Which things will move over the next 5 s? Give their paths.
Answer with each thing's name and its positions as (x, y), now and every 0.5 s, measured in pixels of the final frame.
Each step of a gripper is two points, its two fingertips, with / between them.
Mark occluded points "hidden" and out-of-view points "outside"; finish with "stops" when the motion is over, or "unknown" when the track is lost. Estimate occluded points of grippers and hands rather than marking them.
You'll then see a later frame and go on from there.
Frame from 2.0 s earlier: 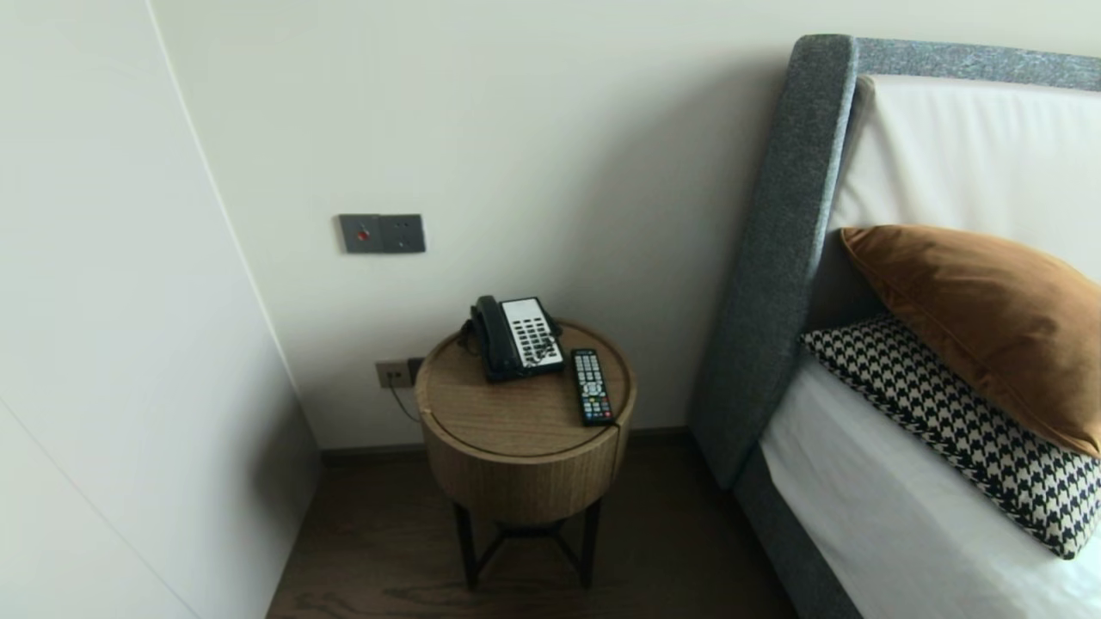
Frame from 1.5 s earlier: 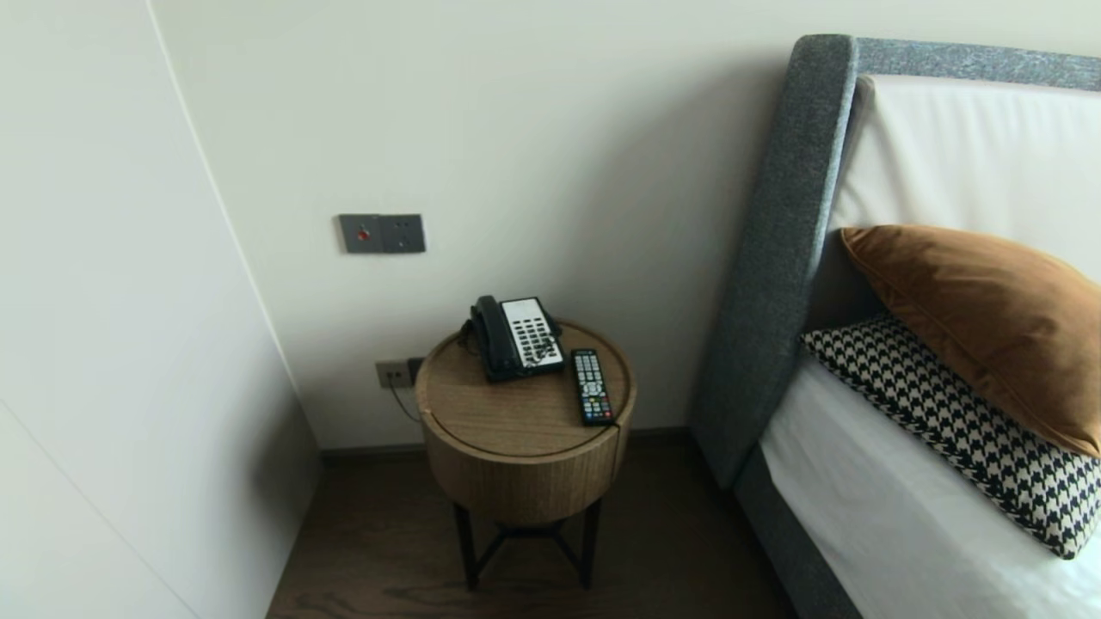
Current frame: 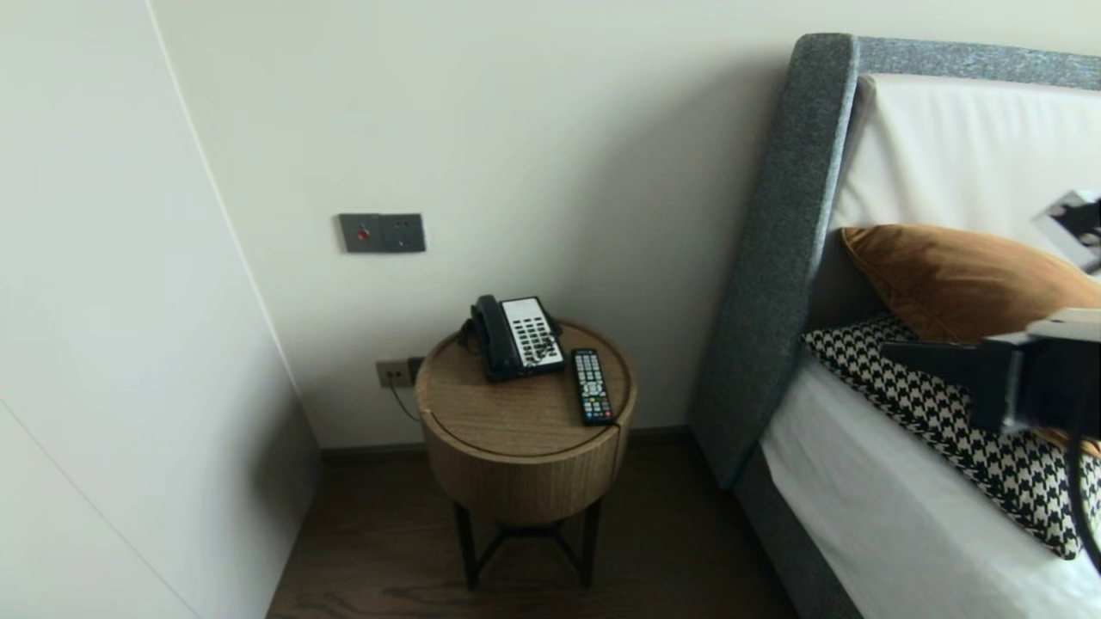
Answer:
curved wooden drawer: (523, 445) (523, 445) (523, 445) (523, 445) (523, 445) (523, 445) (523, 445) (523, 450) (522, 460) (521, 474) (521, 488)
robot's right gripper: (864, 354)/(866, 353) (660, 368)/(662, 367) (586, 378)/(588, 378) (571, 406)/(573, 406) (566, 429)/(568, 429) (565, 439)/(567, 439) (566, 447)/(568, 447) (565, 459)/(567, 458) (564, 471)/(566, 471) (567, 487)/(568, 486) (567, 501)/(569, 501)

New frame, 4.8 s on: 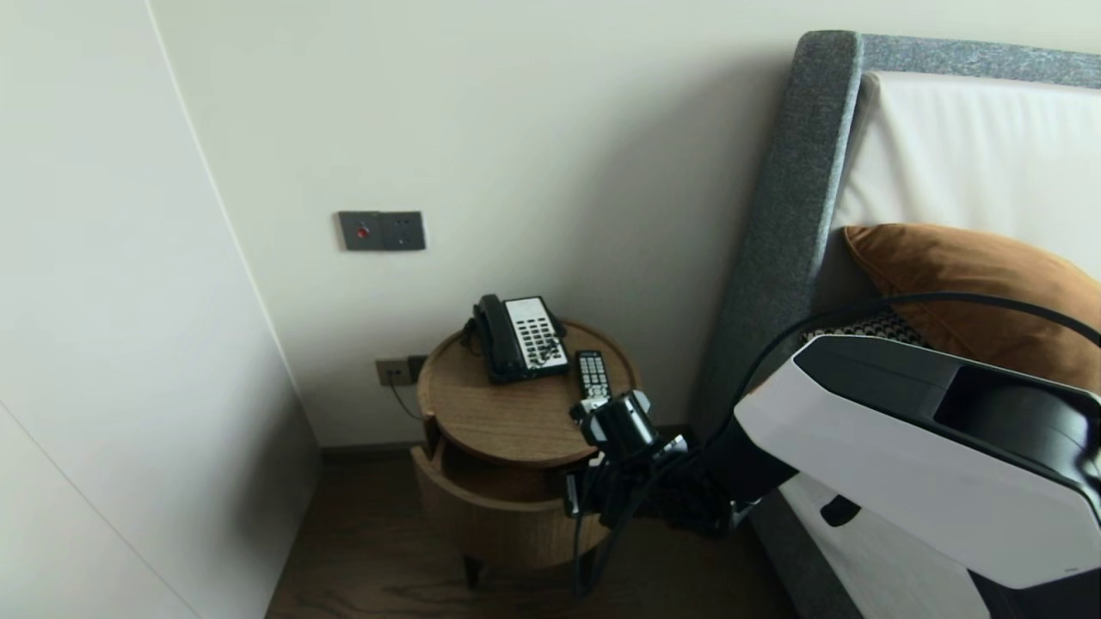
curved wooden drawer: (521, 481) (520, 498) (518, 507) (517, 521) (516, 528) (515, 533) stops
robot's right gripper: (569, 494)/(571, 494) (565, 513)/(568, 512) (563, 526)/(565, 525) (562, 546)/(564, 544) (564, 553)/(566, 552) (561, 563)/(563, 562) (561, 566)/(563, 564) (569, 460)/(571, 460) (633, 368)/(635, 368) (642, 352)/(644, 352) (612, 352)/(634, 353)

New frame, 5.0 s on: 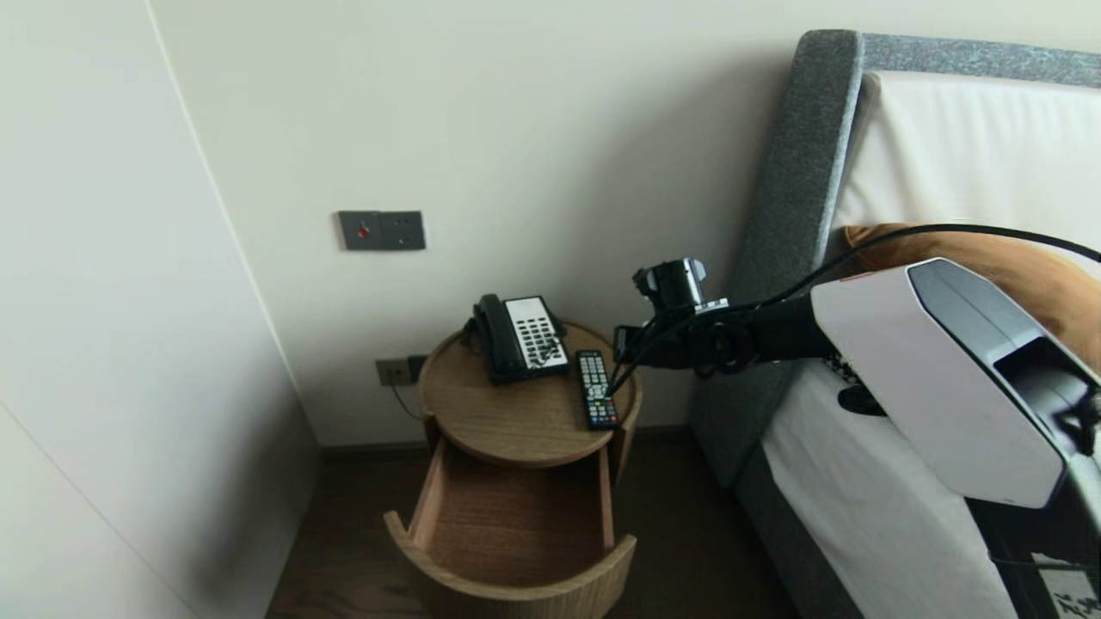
robot's right gripper: (612, 352)/(634, 353) (584, 370)/(628, 369) (572, 379)/(622, 378) (569, 386)/(622, 384) (565, 385)/(618, 380) (563, 391)/(617, 386) (563, 395)/(617, 389) (565, 398)/(619, 390) (573, 399)/(608, 393) stops

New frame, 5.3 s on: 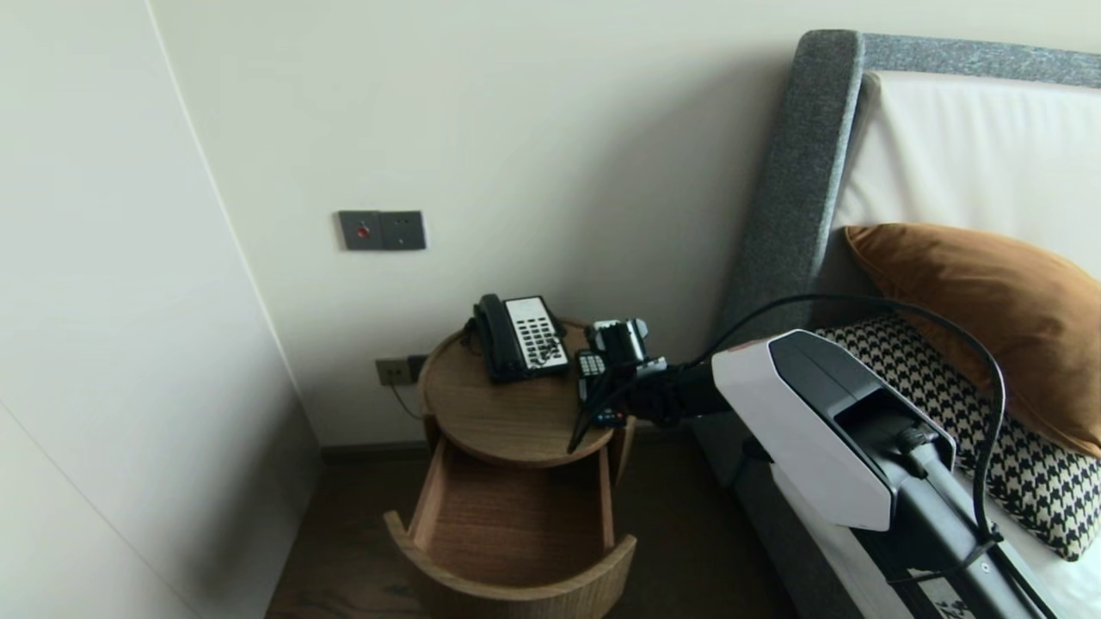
black remote control: (599, 387) (591, 380) (584, 374) (563, 391) (544, 420) (531, 442) (519, 464) (511, 488) (508, 509) (511, 518) (517, 520)
robot's right gripper: (579, 388)/(606, 385) (581, 378)/(609, 375) (571, 367)/(601, 364) (531, 389)/(563, 381) (512, 428)/(544, 416) (495, 446)/(527, 427) (479, 471)/(508, 447) (473, 493)/(501, 467) (469, 521)/(492, 489) (477, 528)/(496, 495) (487, 530)/(504, 497)

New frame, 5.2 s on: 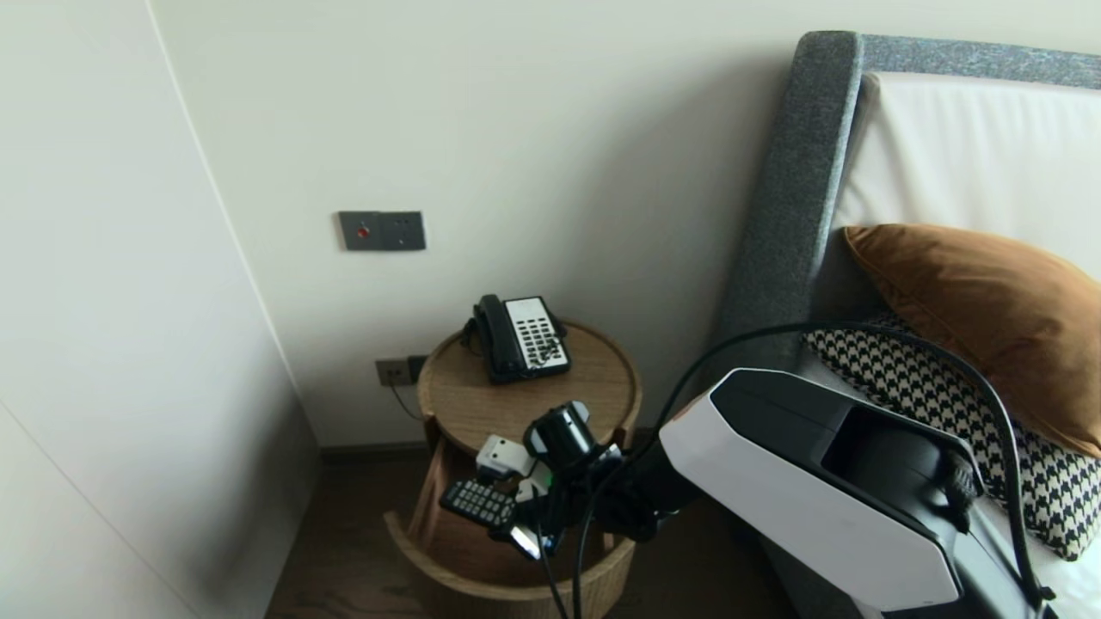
robot's right gripper: (487, 534)/(504, 501) (488, 538)/(504, 506) (494, 531)/(510, 502) (503, 533)/(518, 504) (503, 525)/(518, 497) (509, 531)/(524, 503) (512, 535)/(527, 507) (515, 536)/(530, 508) (514, 540)/(532, 506) (509, 546)/(535, 498) (504, 544)/(538, 487)

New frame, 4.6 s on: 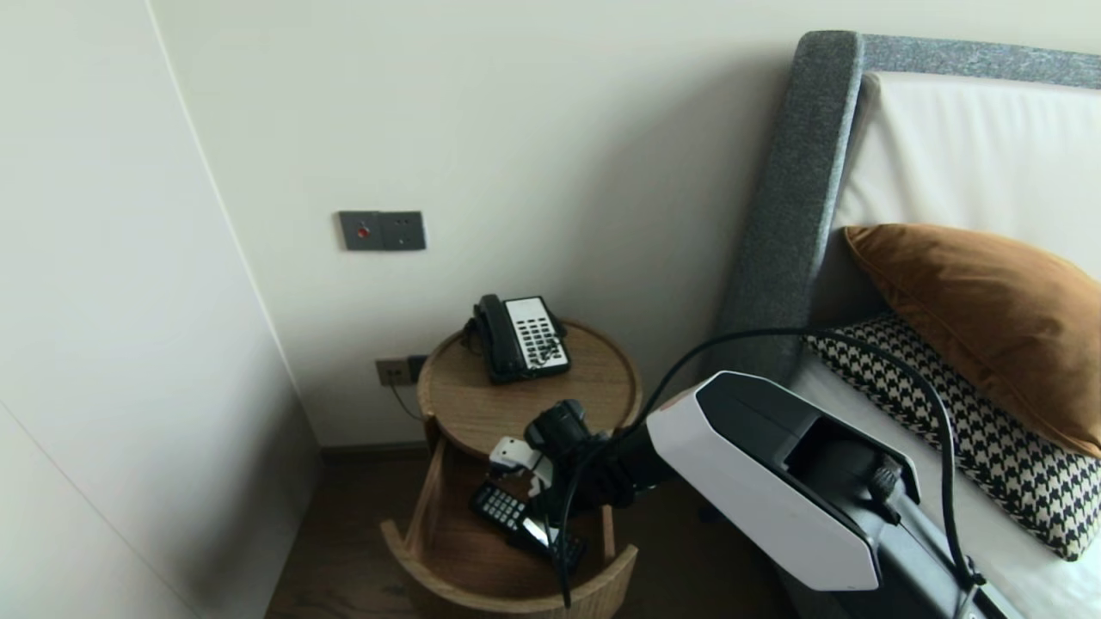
robot's right gripper: (507, 544)/(535, 494) (507, 545)/(542, 485) (526, 522)/(571, 457) (607, 470)/(656, 422) (786, 435)/(789, 433) (929, 478)/(932, 477) (992, 518)/(996, 518) (1027, 585)/(1030, 585) outside outside outside

